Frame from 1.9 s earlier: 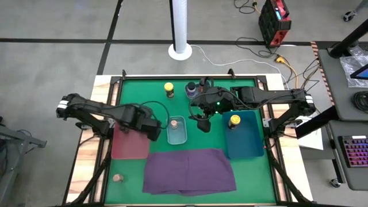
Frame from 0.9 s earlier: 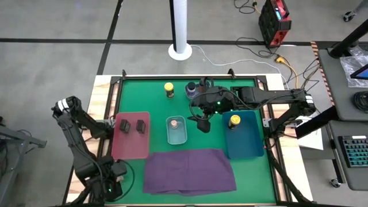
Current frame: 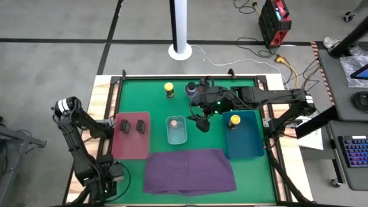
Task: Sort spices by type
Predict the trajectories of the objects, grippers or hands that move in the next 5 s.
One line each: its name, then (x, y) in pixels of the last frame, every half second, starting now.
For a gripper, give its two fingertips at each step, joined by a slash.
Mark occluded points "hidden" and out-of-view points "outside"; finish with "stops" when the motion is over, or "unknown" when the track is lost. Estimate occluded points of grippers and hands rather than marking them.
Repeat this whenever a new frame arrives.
small pink-capped spice bottle: (118, 178) (118, 178) hidden hidden hidden (163, 135) hidden hidden hidden hidden hidden
robot's left gripper: (114, 173)/(115, 183) (116, 173)/(117, 183) (118, 176)/(119, 185) (117, 182)/(118, 190) (136, 165)/(136, 173) (166, 129)/(166, 135) (174, 130)/(175, 136) (176, 128)/(176, 135) (175, 130)/(175, 136) (175, 129)/(176, 138) (178, 121)/(178, 131)
robot's right gripper: (188, 117)/(190, 106) (188, 116)/(191, 105) (188, 115)/(191, 104) (188, 114)/(191, 103) (192, 114)/(195, 104) (206, 113)/(209, 105) (208, 110)/(211, 103) stops

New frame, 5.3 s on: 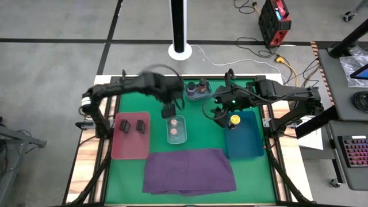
yellow-lidded spice jar: hidden (169, 90) (169, 90) (169, 90) (170, 90) (170, 89) (182, 87) (200, 95) (214, 106) (222, 109) (226, 107)
robot's left gripper: (173, 98)/(174, 107) (166, 76)/(169, 83) (169, 82)/(171, 91) (169, 81)/(172, 91) (170, 85)/(172, 94) (171, 85)/(173, 91) (179, 80)/(181, 87) (202, 87)/(203, 95) (215, 102)/(218, 111) (224, 103)/(228, 112) (226, 102)/(229, 113)
robot's right gripper: (211, 111)/(215, 103) (217, 109)/(220, 100) (211, 96)/(216, 86) (209, 91)/(215, 82) (209, 91)/(215, 83) (209, 91)/(215, 82) (222, 95)/(227, 86) (227, 107)/(229, 96) (232, 116)/(233, 103) (227, 121)/(228, 107) (224, 117)/(225, 108)

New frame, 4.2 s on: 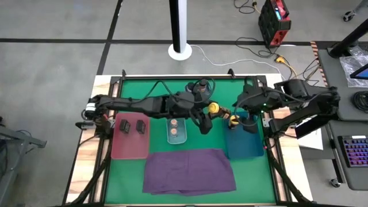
yellow-lidded spice jar: (219, 110) (223, 108) (227, 107) (230, 108) (231, 110) (227, 111) (227, 111) (228, 110) (222, 104) (211, 95) (212, 100)
robot's left gripper: (218, 104)/(222, 113) (226, 102)/(229, 111) (225, 101)/(228, 113) (220, 91)/(223, 105) (225, 100)/(225, 114) (227, 106)/(227, 119) (227, 108)/(227, 117) (227, 109)/(227, 118) (227, 103)/(227, 112) (210, 91)/(212, 100) (209, 97)/(210, 105)
robot's right gripper: (232, 120)/(232, 107) (225, 120)/(226, 106) (224, 117)/(225, 107) (227, 113)/(229, 104) (219, 116)/(222, 106) (214, 117)/(217, 107) (213, 117)/(217, 107) (213, 117)/(217, 106) (214, 117)/(218, 103) (223, 108)/(228, 96) (219, 107)/(226, 91)

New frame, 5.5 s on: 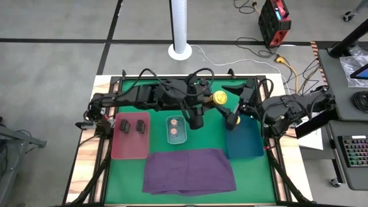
yellow-lidded spice jar: (216, 99) (217, 99) (218, 97) (230, 107) (236, 125) (236, 131) (234, 134) stops
robot's left gripper: (214, 97)/(215, 106) (215, 97)/(217, 106) (215, 95)/(217, 106) (209, 94)/(211, 107) (201, 87)/(203, 100) (195, 84)/(199, 96) (188, 78)/(191, 91) (169, 67)/(173, 80) (165, 67)/(170, 79) (165, 67)/(170, 80) (164, 70)/(169, 83)
robot's right gripper: (213, 102)/(221, 87) (213, 103)/(219, 90) (214, 101)/(219, 92) (225, 104)/(231, 97) (233, 127)/(238, 122) (236, 129)/(242, 125) (231, 134)/(236, 129) (231, 137)/(236, 132) (232, 140)/(238, 132) (233, 139)/(240, 131) (237, 144)/(243, 136)

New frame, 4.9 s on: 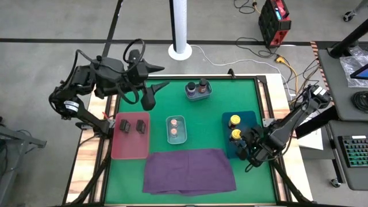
robot's left gripper: (165, 69)/(169, 82) (166, 74)/(171, 85) (176, 84)/(179, 96) (176, 87)/(176, 101) (150, 96)/(150, 108) (124, 95)/(124, 105) (134, 101)/(135, 110) (143, 109)/(146, 117) stops
robot's right gripper: (235, 143)/(241, 135) (239, 146)/(244, 138) (230, 113)/(237, 104) (207, 113)/(207, 100) (211, 110)/(211, 97) (223, 115)/(224, 101) (233, 118)/(235, 106) (231, 116)/(234, 106) stops

